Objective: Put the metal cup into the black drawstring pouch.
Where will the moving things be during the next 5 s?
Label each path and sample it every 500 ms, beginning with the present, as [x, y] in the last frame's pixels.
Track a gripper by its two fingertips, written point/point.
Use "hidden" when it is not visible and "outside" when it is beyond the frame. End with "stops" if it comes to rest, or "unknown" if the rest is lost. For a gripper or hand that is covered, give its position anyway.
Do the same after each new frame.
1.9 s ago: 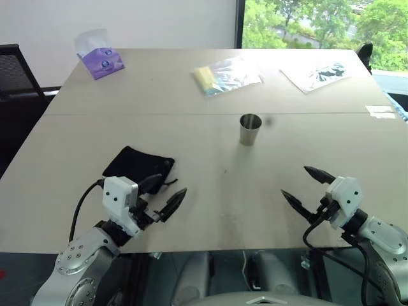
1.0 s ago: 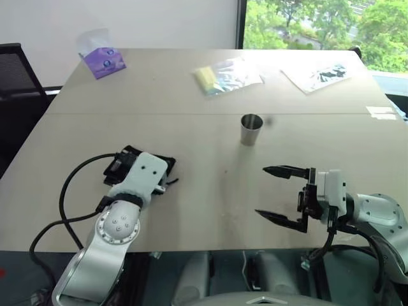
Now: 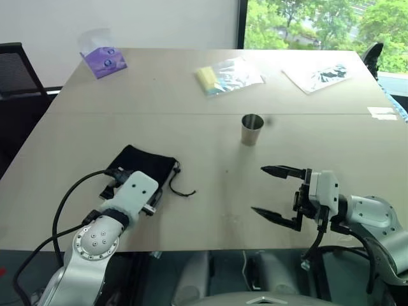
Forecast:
black drawstring pouch: [141, 168] [133, 157] [135, 150] [134, 147] [134, 144] [157, 143] [159, 144] [160, 144] [198, 144] [201, 143] [201, 142]
metal cup: [250, 129] [250, 129] [250, 129] [250, 129] [250, 129] [250, 129] [249, 129] [258, 130] [244, 136] [236, 144] [231, 149]
left gripper: [135, 175]/[154, 184] [136, 171]/[142, 175] [137, 163]/[142, 166] [143, 155]/[148, 159] [146, 150]/[150, 153] [163, 147]/[166, 150] [165, 145]/[168, 148] [164, 149]/[167, 151] [205, 146]/[207, 150] [215, 146]/[216, 150] [217, 145]/[218, 149]
right gripper: [260, 168]/[251, 207] [260, 168]/[251, 207] [259, 166]/[249, 204] [258, 167]/[247, 205] [260, 153]/[245, 187] [263, 92]/[240, 113] [263, 107]/[249, 123] [261, 119]/[259, 124] [259, 126]/[256, 132] [248, 135]/[245, 143] [240, 141]/[238, 148]

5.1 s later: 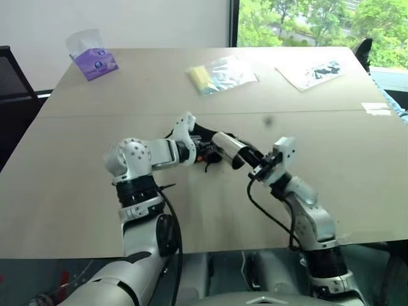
black drawstring pouch: [201, 142] [203, 143] [200, 141] [198, 129] [198, 119] [192, 120] [193, 128] [195, 134] [194, 128] [186, 126] [173, 131]
metal cup: [230, 150] [234, 148] [224, 159] [215, 147] [212, 133] hidden hidden [207, 136] [202, 129] [193, 127] [183, 134]
left gripper: [217, 145]/[218, 149] [215, 143]/[216, 147] [210, 143]/[211, 147] [216, 142]/[217, 146] [219, 127]/[221, 131] [212, 122]/[213, 126] [207, 122]/[209, 126] [203, 119]/[205, 122] [192, 109]/[193, 111] [181, 106]/[182, 108] [176, 112]/[178, 114]
right gripper: [238, 142]/[237, 149] [243, 143]/[240, 150] [229, 152]/[226, 159] [222, 145]/[219, 150] [215, 129]/[211, 135] [206, 123]/[202, 128] [210, 126]/[206, 132] [216, 124]/[208, 132] [230, 128]/[216, 141] [215, 126]/[203, 138] [211, 109]/[207, 116]

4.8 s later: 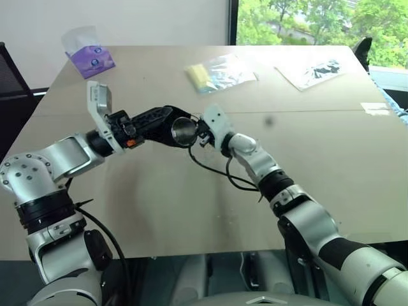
black drawstring pouch: [169, 128] [178, 135] [200, 118] [204, 110] [196, 114] [188, 114] [187, 118] [209, 133] [221, 140] [236, 135] [244, 132]
metal cup: [180, 131] [187, 139] [207, 122] [211, 114] [203, 118] [196, 117] [193, 120] hidden hidden hidden hidden
left gripper: [171, 108]/[173, 110] [184, 117]/[186, 120] [205, 99]/[213, 104] [209, 89]/[216, 93] [202, 94]/[206, 97] [196, 93]/[199, 96] [190, 96]/[192, 99] [188, 100]/[190, 102] [190, 106]/[195, 108] [217, 90]/[229, 95] [241, 81]/[249, 89]
right gripper: [198, 120]/[194, 128] [230, 93]/[227, 98] [241, 58]/[238, 62] [253, 88]/[240, 100] [247, 120]/[228, 135] [223, 116]/[210, 129] [225, 110]/[220, 117] [243, 97]/[240, 101] [251, 84]/[248, 87] [242, 66]/[239, 70] [232, 59]/[229, 64]

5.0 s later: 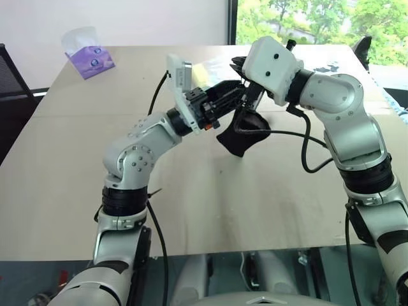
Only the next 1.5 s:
black drawstring pouch: [244, 132] [238, 134] [223, 140] [199, 136]
left gripper: [241, 81]/[249, 89] [244, 88]/[248, 93] [231, 108]/[234, 112] [210, 114]/[214, 117]
right gripper: [232, 59]/[229, 64] [228, 55]/[226, 61] [267, 29]/[265, 33] [285, 66]/[282, 70]

